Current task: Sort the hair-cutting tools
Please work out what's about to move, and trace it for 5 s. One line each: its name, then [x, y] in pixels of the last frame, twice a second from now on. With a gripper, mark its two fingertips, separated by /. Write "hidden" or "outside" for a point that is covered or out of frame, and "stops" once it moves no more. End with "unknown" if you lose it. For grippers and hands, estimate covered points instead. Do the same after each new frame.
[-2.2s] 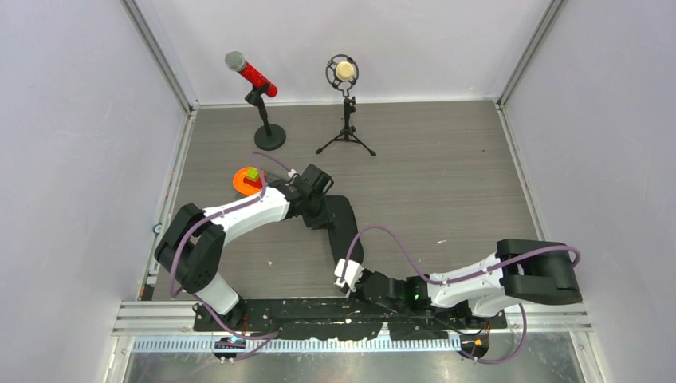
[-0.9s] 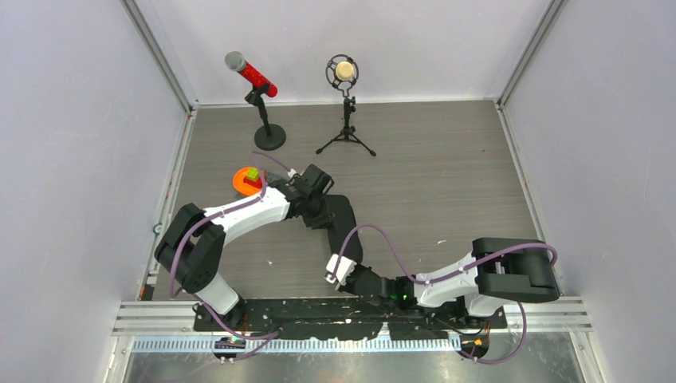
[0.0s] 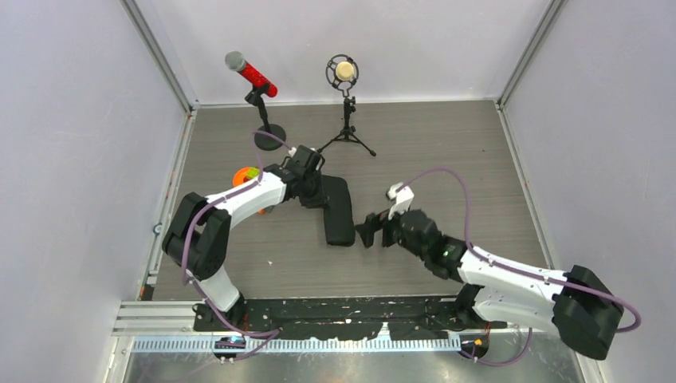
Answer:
black zippered tool case: [337, 211] [343, 212] [350, 212] stops
robot's left gripper: [327, 206]/[328, 205] [346, 201]/[348, 201] [344, 202]/[349, 204] [311, 216]/[328, 216] [322, 237]/[328, 235] [321, 238]/[324, 236] [322, 237]/[327, 235] [323, 236]/[328, 233] [321, 235]/[326, 232] [320, 232]/[325, 229] [320, 228]/[324, 226]
robot's right gripper: [357, 230]/[381, 219] [349, 216]/[367, 220] [354, 218]/[361, 222] [355, 219]/[361, 224] [355, 219]/[361, 224] [355, 219]/[361, 224] [355, 219]/[361, 224] [355, 219]/[362, 224] [353, 208]/[367, 214] [351, 214]/[366, 220] [340, 196]/[351, 200]

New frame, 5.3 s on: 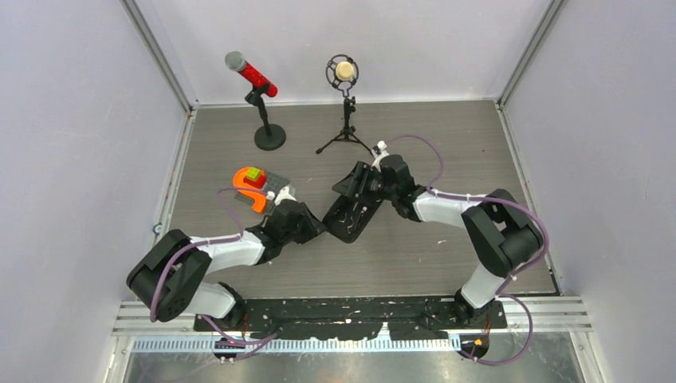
robot's left gripper: [321, 228]/[325, 226] [321, 230]/[325, 227] [326, 227]/[329, 224] [327, 227]/[329, 226] [323, 229]/[324, 228] [317, 236]/[318, 236] [310, 241]/[316, 240] [313, 234]/[325, 232] [319, 230]/[328, 232] [325, 231]/[325, 231] [319, 243]/[321, 243]
robot's right gripper: [334, 191]/[345, 195] [328, 186]/[341, 191] [328, 187]/[341, 192] [330, 192]/[343, 197] [334, 194]/[347, 198] [336, 199]/[350, 201] [342, 202]/[354, 207] [351, 214]/[355, 215] stops

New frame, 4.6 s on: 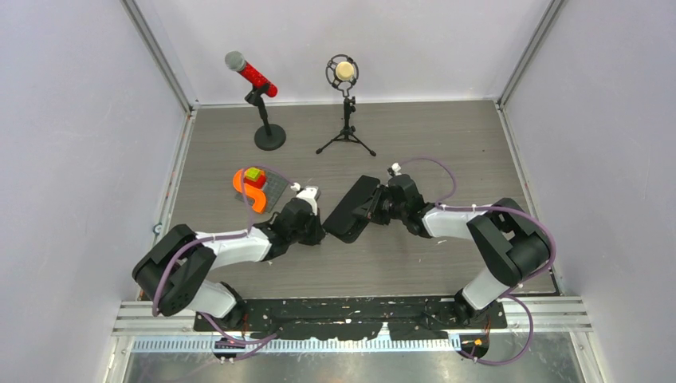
robot's left gripper: [323, 233]/[323, 233] [316, 242]/[325, 243] [320, 231]/[329, 230] [323, 230]/[332, 229] [319, 225]/[330, 224] [322, 222]/[328, 222] [324, 225]/[332, 226] [326, 226]/[332, 227] [327, 226]/[330, 226] [324, 231]/[325, 231] [332, 244]/[332, 244]

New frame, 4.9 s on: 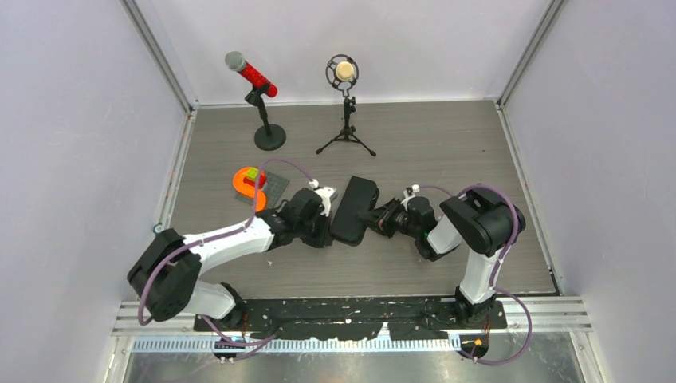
robot's left gripper: [331, 242]/[331, 242] [346, 247]/[348, 247] [317, 228]/[335, 231] [329, 230]/[337, 230] [341, 233]/[343, 232] [339, 233]/[344, 232] [324, 224]/[332, 222] [339, 232]/[343, 231] [342, 233]/[345, 232] [342, 231]/[344, 230] [334, 228]/[336, 228]
robot's right gripper: [361, 216]/[362, 218] [360, 216]/[361, 218] [360, 212]/[364, 216] [367, 214]/[379, 219] [352, 244]/[365, 242] [341, 250]/[356, 246] [334, 247]/[349, 243] [339, 247]/[350, 245] [345, 246]/[357, 244] [348, 238]/[353, 237] [369, 237]/[370, 237]

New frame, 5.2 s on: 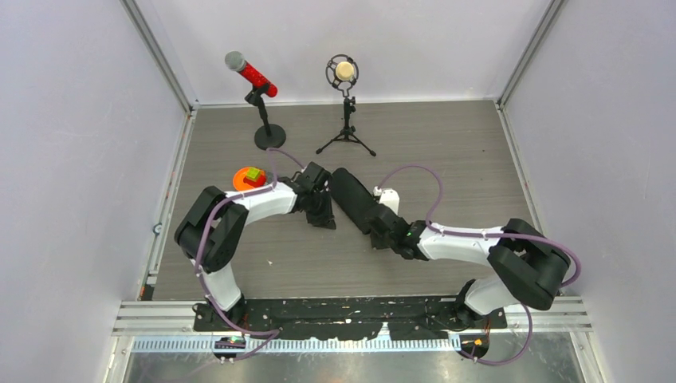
black zippered tool case: [355, 201] [349, 203] [348, 204] [348, 204] [344, 204] [340, 204] [339, 203] [339, 205] [337, 211] stops
robot's left gripper: [333, 226]/[335, 226] [328, 233]/[349, 223] [340, 231]/[351, 223] [343, 224]/[344, 224] [334, 228]/[334, 227] [323, 222]/[324, 222] [322, 223]/[323, 223] [321, 222]/[322, 222] [297, 219]/[322, 215] [303, 241]/[321, 230] [316, 234]/[316, 233]
robot's right gripper: [373, 237]/[374, 237] [357, 242]/[358, 242] [349, 244]/[351, 244] [357, 240]/[358, 240] [374, 236]/[375, 236] [368, 241]/[371, 240] [342, 243]/[355, 234] [345, 238]/[346, 237] [336, 245]/[337, 244] [323, 245]/[324, 245] [326, 243]/[327, 242]

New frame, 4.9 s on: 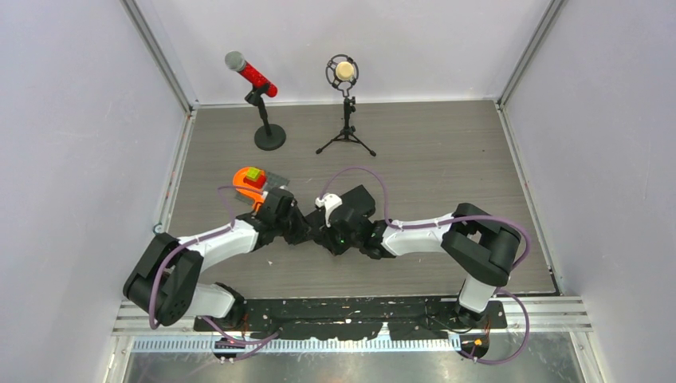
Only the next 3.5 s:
black zippered tool case: [340, 215] [341, 215] [341, 210] [324, 210] [323, 210] [326, 210] [329, 210] [332, 212]
robot's left gripper: [316, 235]/[317, 234] [314, 233]/[314, 233] [297, 214]/[318, 204] [298, 234]/[321, 222] [321, 233]/[323, 232] [321, 233]/[322, 233] [312, 241]/[318, 240] [251, 201]/[284, 201]
robot's right gripper: [324, 244]/[325, 243] [372, 221]/[373, 221] [368, 231]/[369, 231] [326, 244]/[327, 243] [326, 244]/[327, 244] [353, 237]/[354, 237] [371, 224]/[379, 222] [428, 190]/[463, 193]

